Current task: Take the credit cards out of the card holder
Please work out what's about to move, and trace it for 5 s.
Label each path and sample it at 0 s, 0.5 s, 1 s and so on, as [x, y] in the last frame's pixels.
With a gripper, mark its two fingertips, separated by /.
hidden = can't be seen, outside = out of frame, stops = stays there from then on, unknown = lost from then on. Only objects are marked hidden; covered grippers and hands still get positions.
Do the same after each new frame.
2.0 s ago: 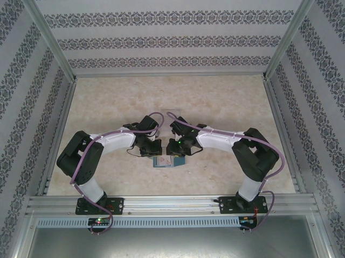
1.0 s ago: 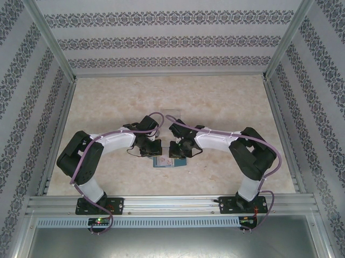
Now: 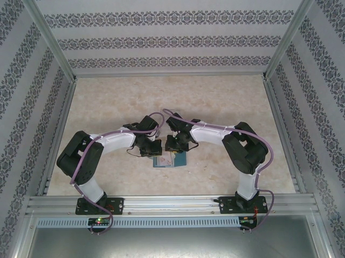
pale pink credit card: [164, 157] [164, 157] [163, 157] [163, 157] [163, 157] [167, 157] [168, 157] [168, 157] [168, 157] [167, 157] [172, 157]
robot's left gripper: [160, 155]/[160, 155] [159, 155]/[160, 155] [158, 155]/[160, 155] [153, 156]/[157, 156] [153, 157]/[157, 156] [153, 157]/[157, 156] [157, 152]/[159, 152] [161, 151]/[162, 151] [161, 156]/[162, 156] stops
robot's right gripper: [168, 151]/[172, 151] [170, 151]/[174, 151] [173, 151]/[176, 151] [168, 153]/[175, 154] [167, 153]/[175, 154] [170, 153]/[176, 153] [171, 153]/[175, 154] [171, 154]/[175, 155] [170, 155]/[173, 156] [171, 154]/[171, 154] [177, 153]/[178, 153]

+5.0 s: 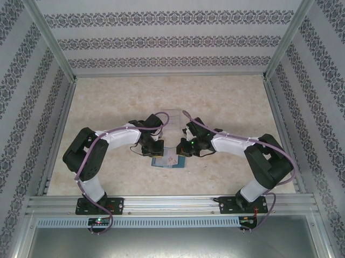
pale pink credit card: [172, 157] [178, 156] [180, 149] [181, 133] [175, 121] [172, 119] [172, 122] [171, 122] [170, 123] [170, 125] [170, 126]
robot's left gripper: [160, 156]/[161, 156] [160, 156]/[161, 156] [157, 149]/[158, 149] [151, 151]/[152, 150] [148, 154]/[150, 153] [148, 154]/[149, 153] [147, 153]/[149, 153] [146, 156]/[148, 155] [142, 162]/[143, 161] [150, 153]/[151, 153] [151, 150]/[152, 150]
robot's right gripper: [177, 153]/[177, 154] [181, 154]/[181, 154] [179, 144]/[179, 144] [179, 128]/[179, 128] [172, 115]/[172, 115] [171, 118]/[171, 118] [172, 120]/[172, 120] [170, 115]/[170, 114] [169, 119]/[169, 119] [169, 122]/[169, 122] [170, 120]/[170, 117]

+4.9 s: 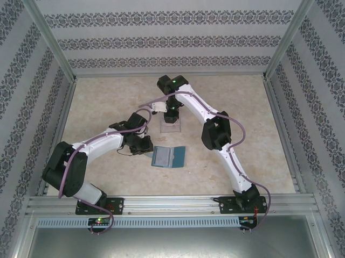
robot's left gripper: [150, 151]/[152, 151] [152, 148]/[153, 147] [151, 149]/[153, 149] [152, 152]/[153, 152] [154, 160]/[155, 160] [155, 159]/[155, 159] [155, 159]/[155, 159] [155, 159]/[155, 159] [155, 159]/[155, 159] [154, 159]/[154, 159] [155, 153]/[155, 153]
robot's right gripper: [170, 122]/[170, 119] [169, 117]/[170, 112] [169, 119]/[170, 113] [168, 114]/[173, 108] [167, 132]/[171, 132] [162, 150]/[162, 150] [159, 154]/[159, 155] [162, 155]/[167, 155] [169, 154]/[179, 154] [178, 155]/[187, 154] [179, 153]/[188, 152]

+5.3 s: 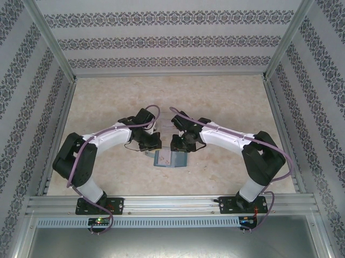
pale pink credit card: [164, 156] [165, 156] [165, 156] [168, 156] [168, 156] [167, 156] [168, 156] [172, 156] [176, 156] [174, 156] [179, 144]
robot's right gripper: [174, 150]/[179, 150] [167, 152]/[171, 153] [168, 154]/[171, 155] [170, 153]/[174, 154] [172, 153]/[175, 154] [170, 155]/[173, 156] [171, 154]/[172, 154] [178, 153]/[178, 153] [179, 152]/[180, 152] [176, 153]/[177, 153] [182, 142]/[182, 142]

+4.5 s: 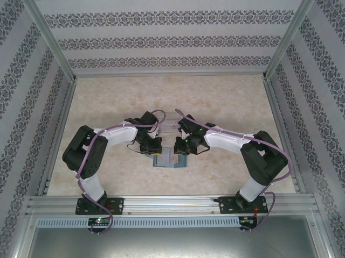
pale pink credit card: [174, 156] [179, 144] [179, 134] [175, 125] [172, 119] [171, 123] [170, 125] stops
robot's left gripper: [160, 154]/[160, 154] [158, 151]/[158, 151] [150, 149]/[151, 149] [147, 148]/[147, 148] [145, 147]/[145, 147] [143, 149]/[144, 149] [143, 148]/[144, 148] [151, 143]/[151, 143] [156, 152]/[156, 152] [154, 157]/[154, 157] [155, 157]/[155, 157]
robot's right gripper: [176, 153]/[177, 153] [182, 142]/[182, 142] [180, 127]/[181, 127] [174, 120]/[174, 120] [169, 120]/[169, 120] [170, 126]/[170, 126] [169, 122]/[169, 118] [170, 115]/[173, 110] [171, 136]/[174, 136] [163, 146]/[164, 146] [159, 152]/[161, 153]

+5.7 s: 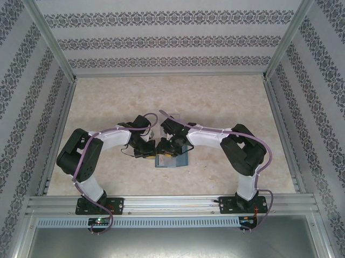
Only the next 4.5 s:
robot's left gripper: [155, 157]/[155, 157] [155, 157]/[155, 157] [155, 157]/[155, 157] [155, 157]/[155, 157] [155, 155]/[155, 155] [158, 152]/[158, 152] [163, 153]/[163, 153] stops
robot's right gripper: [159, 154]/[165, 155] [168, 154]/[178, 154] [174, 155]/[181, 155] [180, 155]/[189, 154] [182, 155]/[191, 154] [177, 148]/[184, 148] [170, 151]/[173, 152] stops

